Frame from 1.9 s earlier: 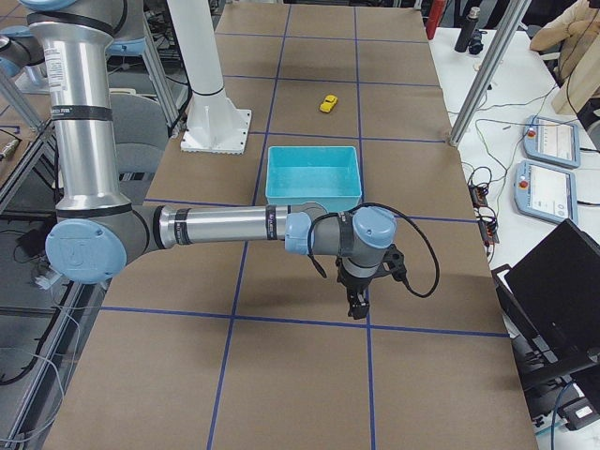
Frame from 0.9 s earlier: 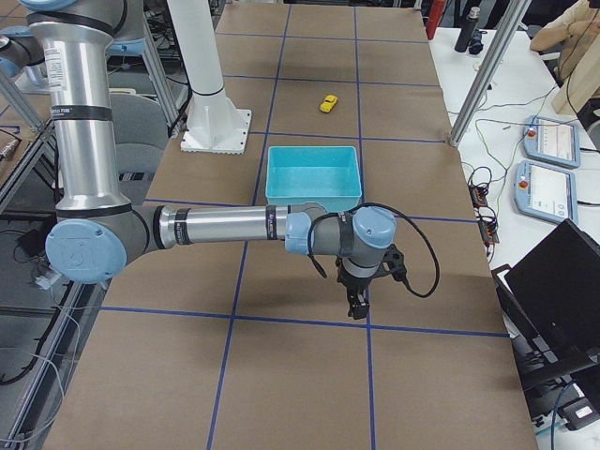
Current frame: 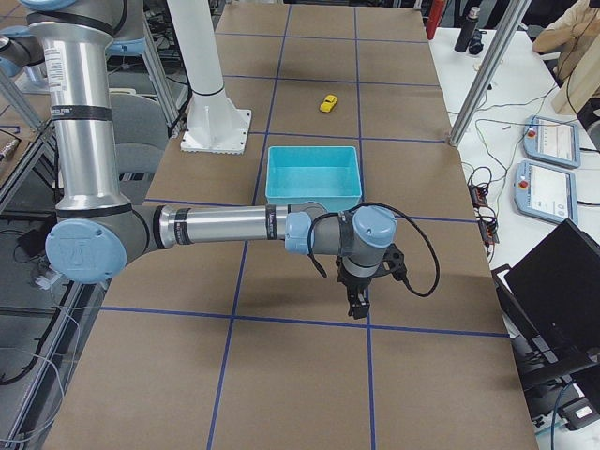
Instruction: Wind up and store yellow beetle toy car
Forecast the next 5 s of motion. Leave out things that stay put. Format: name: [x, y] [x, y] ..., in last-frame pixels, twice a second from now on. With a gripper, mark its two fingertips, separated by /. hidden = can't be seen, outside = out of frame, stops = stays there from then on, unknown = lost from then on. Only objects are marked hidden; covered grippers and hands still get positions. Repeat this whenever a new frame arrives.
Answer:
robot's left gripper: outside outside [343, 1]/[336, 9] [339, 22]/[327, 29] [328, 55]/[310, 61] [327, 73]/[308, 75] [332, 84]/[313, 83] [339, 87]/[320, 86] [343, 92]/[324, 91] [344, 95]/[325, 94] [341, 98]/[322, 96]

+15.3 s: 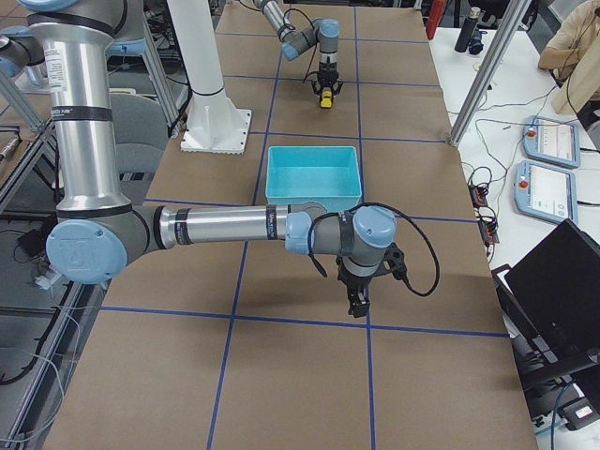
yellow beetle toy car: [326, 98] [325, 96] [323, 93] [322, 88] [322, 83] [322, 91] [316, 126] [312, 149] stops
robot's left gripper: [332, 102]/[322, 102] [330, 99]/[320, 99] [329, 95]/[319, 95] [328, 92]/[319, 92] [328, 88]/[318, 88] [331, 80]/[313, 80] [332, 77]/[315, 76] [336, 67]/[319, 68] [342, 53]/[325, 54] [347, 37]/[333, 40] [350, 25]/[340, 30]
robot's right gripper: [341, 281]/[351, 312] [341, 280]/[352, 311] [342, 280]/[352, 311] [342, 280]/[352, 311] [342, 280]/[352, 311] [342, 280]/[353, 311] [342, 280]/[353, 311] [342, 279]/[353, 310] [343, 278]/[354, 309] [348, 272]/[361, 302] [354, 229]/[374, 250]

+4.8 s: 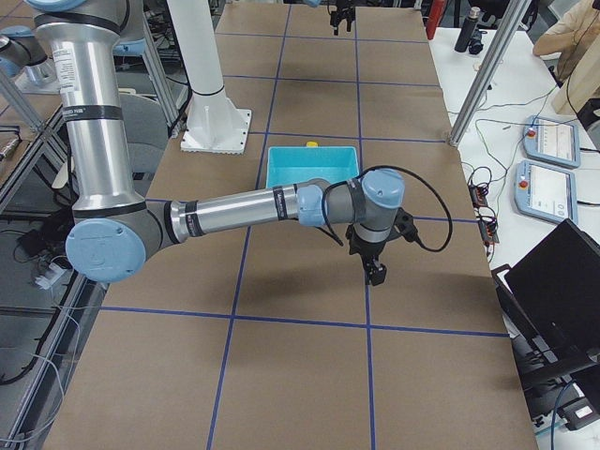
robot's left gripper: [349, 30]/[337, 33] [351, 19]/[343, 25] [348, 5]/[344, 12] outside/[340, 5] stops
robot's right gripper: [354, 250]/[370, 276] [353, 184]/[376, 198] [344, 134]/[367, 146] [326, 120]/[349, 129] [321, 124]/[343, 129] [305, 134]/[327, 136] [298, 139]/[319, 141] [298, 146]/[319, 147] [300, 144]/[322, 145] [300, 149]/[321, 149] [298, 151]/[318, 152]

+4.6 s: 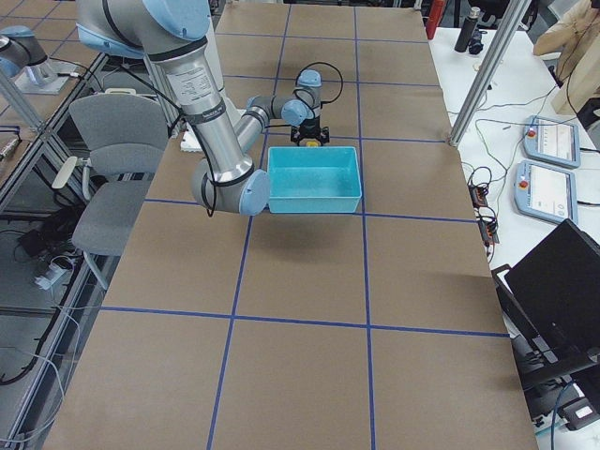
yellow beetle toy car: [312, 149] [311, 145] [309, 140] [311, 141] [315, 144] [317, 149] [315, 162] [312, 176] [310, 181] [308, 183] [307, 185]
robot's right gripper: [300, 149]/[321, 150] [298, 151]/[317, 152] [303, 151]/[313, 151] [306, 127]/[316, 127] [314, 130]/[326, 132] [311, 155]/[323, 155] [312, 173]/[324, 173] [305, 180]/[316, 180] [303, 181]/[314, 181] [301, 181]/[313, 181] [296, 176]/[319, 177]

